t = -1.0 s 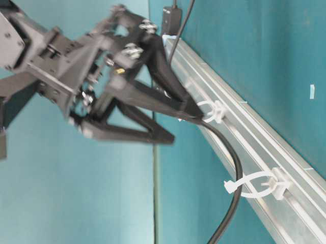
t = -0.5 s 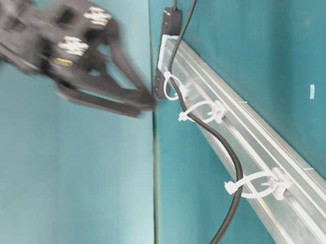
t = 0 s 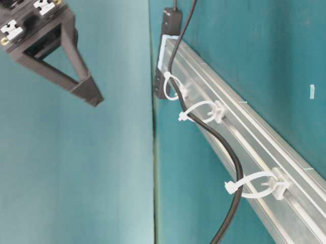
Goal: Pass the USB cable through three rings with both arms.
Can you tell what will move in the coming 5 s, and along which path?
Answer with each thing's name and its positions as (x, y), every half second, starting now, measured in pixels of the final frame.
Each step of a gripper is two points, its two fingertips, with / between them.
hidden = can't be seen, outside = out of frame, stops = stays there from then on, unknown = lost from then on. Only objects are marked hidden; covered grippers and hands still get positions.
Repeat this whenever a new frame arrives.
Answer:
black USB cable: (205, 125) (205, 125) (207, 126) (211, 126) stops
black gripper: (98, 103)/(101, 100) (80, 116)/(90, 104) (62, 111)/(74, 101) (38, 99)/(52, 91) (0, 46)/(13, 42) (0, 15)/(7, 10) (0, 5)/(8, 2) outside outside outside outside

